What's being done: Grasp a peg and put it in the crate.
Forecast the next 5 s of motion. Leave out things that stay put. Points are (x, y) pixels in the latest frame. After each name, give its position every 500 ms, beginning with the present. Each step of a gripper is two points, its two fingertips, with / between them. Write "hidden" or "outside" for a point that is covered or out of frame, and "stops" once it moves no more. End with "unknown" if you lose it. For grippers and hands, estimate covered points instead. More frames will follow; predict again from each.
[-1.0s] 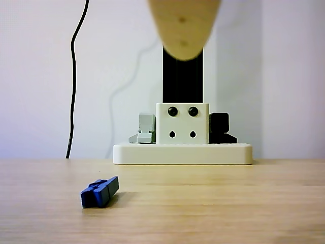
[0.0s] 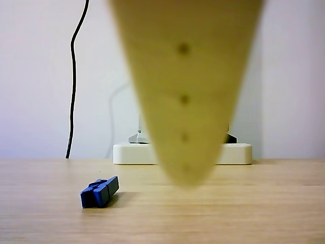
blue clothes peg: (100, 192) (100, 192) (116, 191) (162, 190) (162, 190) (208, 191) (192, 191) (183, 191) (190, 189) (187, 84) (186, 1)
white robot gripper: (186, 179)/(187, 187) (191, 99)/(204, 111) (187, 57)/(209, 61) (169, 118)/(204, 118) (133, 163)/(204, 167) (136, 157)/(203, 165) (136, 163)/(202, 171) (135, 190)/(203, 198) (175, 194)/(204, 200) (174, 85)/(202, 97) outside

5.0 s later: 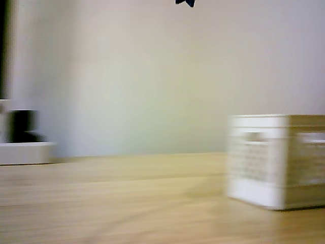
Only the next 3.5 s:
blue clothes peg: (186, 1) (187, 64) (185, 71) (193, 105) (200, 139) hidden hidden hidden
white robot gripper: outside (174, 65)/(201, 71) (173, 69)/(200, 78) (171, 81)/(201, 90) (169, 93)/(201, 103) outside outside outside

